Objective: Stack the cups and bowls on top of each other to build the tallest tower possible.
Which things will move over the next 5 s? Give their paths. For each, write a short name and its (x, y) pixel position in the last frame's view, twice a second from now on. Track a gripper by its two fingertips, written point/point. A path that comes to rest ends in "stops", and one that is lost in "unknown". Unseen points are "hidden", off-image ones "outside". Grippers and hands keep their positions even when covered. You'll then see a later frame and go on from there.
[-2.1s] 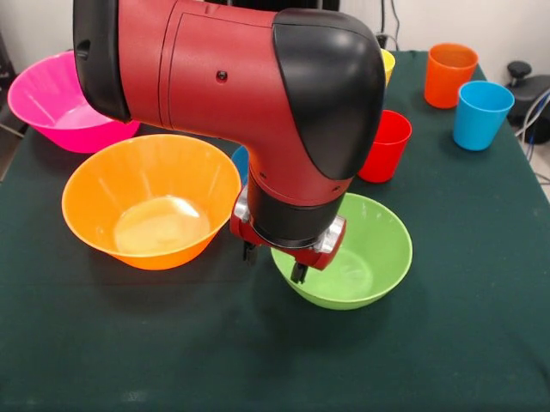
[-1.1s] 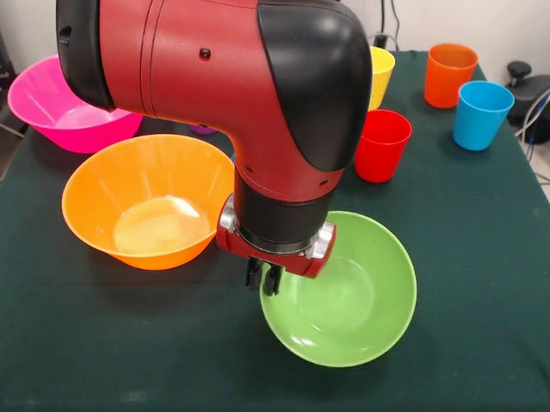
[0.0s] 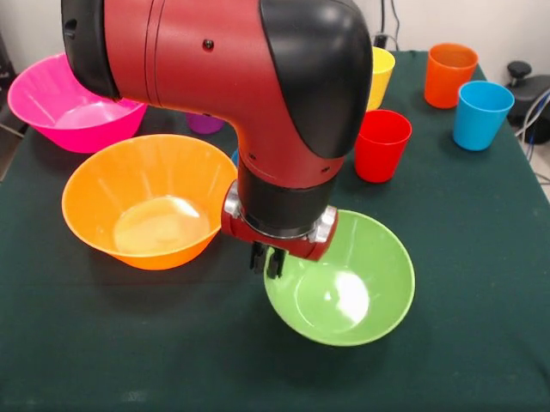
green bowl: (339, 277) (337, 268) (331, 256) (325, 251) (323, 247) (324, 246) (337, 239) (359, 234) (396, 220) (432, 193) (433, 172)
robot gripper: (256, 272)/(274, 277) (261, 243)/(277, 249) (260, 219)/(276, 226) (257, 214)/(272, 221) (256, 209)/(272, 216) (258, 208)/(274, 214) (276, 197)/(292, 202) (297, 191)/(313, 195) (333, 180)/(348, 183) (366, 158)/(381, 160) (365, 139)/(381, 140)

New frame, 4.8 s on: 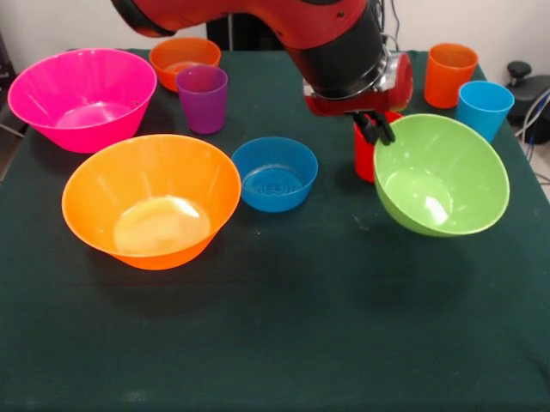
green bowl: (442, 175) (420, 167) (395, 160) (375, 151) (367, 140) (369, 130) (349, 126) (317, 128) (299, 126) (294, 125) (285, 128)
robot gripper: (373, 142)/(389, 144) (352, 133)/(368, 133) (327, 124)/(344, 125) (309, 115)/(324, 115) (300, 102)/(316, 103) (302, 94)/(319, 94) (284, 90)/(300, 90) (255, 91)/(271, 92) (237, 88)/(253, 89) (233, 88)/(248, 88) (224, 91)/(240, 92)

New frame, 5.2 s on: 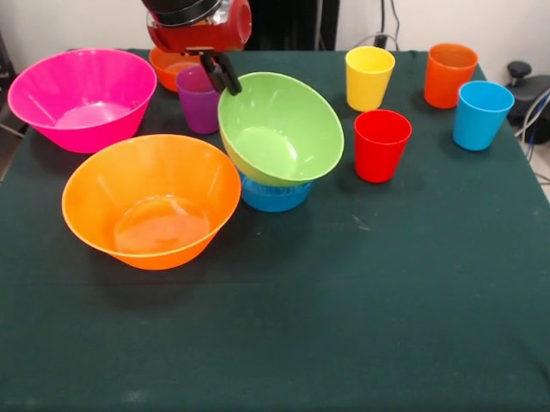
green bowl: (280, 130) (283, 140) (287, 148) (292, 156) (286, 148) (274, 125) (281, 125) (291, 136) (294, 139) (297, 143) (294, 144)
small blue bowl: (275, 174) (275, 174) (275, 174) (275, 174) (275, 174) (275, 174) (275, 173) (277, 171) (282, 170) (287, 171) (286, 171)
robot gripper: (220, 93)/(235, 94) (217, 108)/(232, 109) (222, 121)/(237, 123) (227, 130)/(241, 131) (223, 120)/(238, 121) (214, 92)/(230, 92) (223, 92)/(238, 93) (233, 101)/(248, 102) (237, 107)/(251, 107) (239, 115)/(254, 116) (237, 116)/(251, 117)

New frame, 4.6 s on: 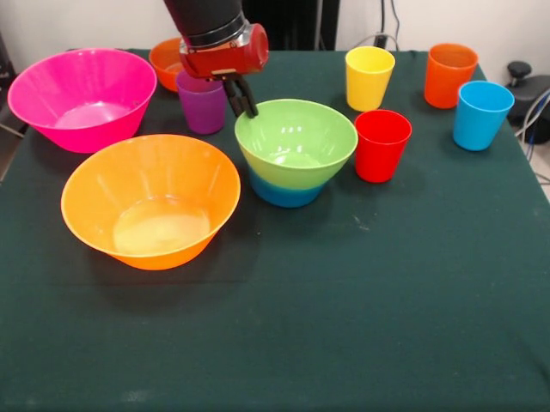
green bowl: (296, 144) (294, 144) (290, 145) (289, 145) (289, 145) stops
robot gripper: (238, 116)/(253, 117) (237, 116)/(251, 117) (234, 115)/(248, 116) (234, 115)/(248, 116) (234, 115)/(248, 116) (228, 117)/(257, 115) (225, 118)/(261, 114) (226, 117)/(262, 114) (227, 116)/(264, 113) (228, 114)/(266, 111) (218, 106)/(258, 103)

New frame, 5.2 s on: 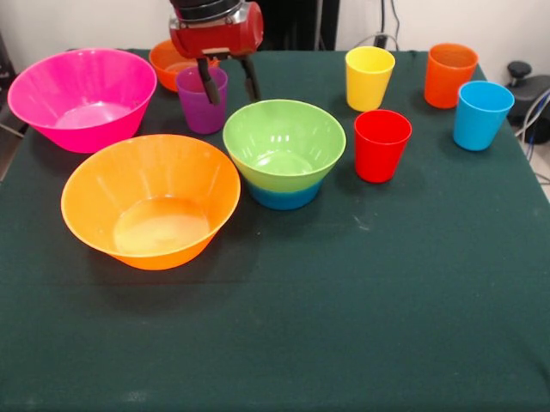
robot gripper: (215, 104)/(255, 100) (211, 103)/(252, 100) (206, 112)/(247, 111) (202, 124)/(242, 124) (184, 121)/(222, 121) (148, 106)/(183, 107) (142, 105)/(179, 108) (163, 117)/(202, 119) (164, 119)/(202, 120) (158, 115)/(195, 116) (156, 113)/(192, 113)

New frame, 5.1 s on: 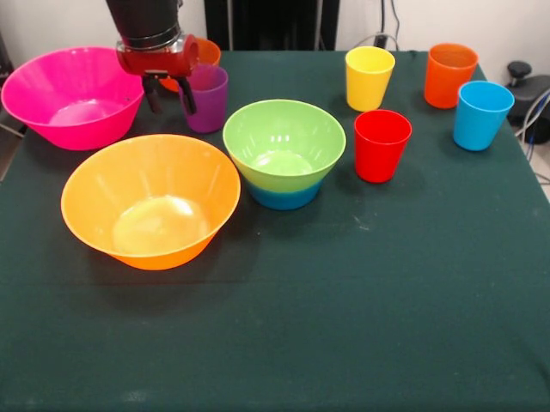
robot gripper: (156, 112)/(192, 113) (157, 100)/(192, 101) (152, 89)/(186, 90) (140, 79)/(175, 81) (133, 72)/(169, 76) (135, 76)/(171, 78) (136, 85)/(172, 87) (132, 95)/(167, 96) (130, 95)/(165, 97) (111, 90)/(146, 94) (86, 73)/(120, 78)

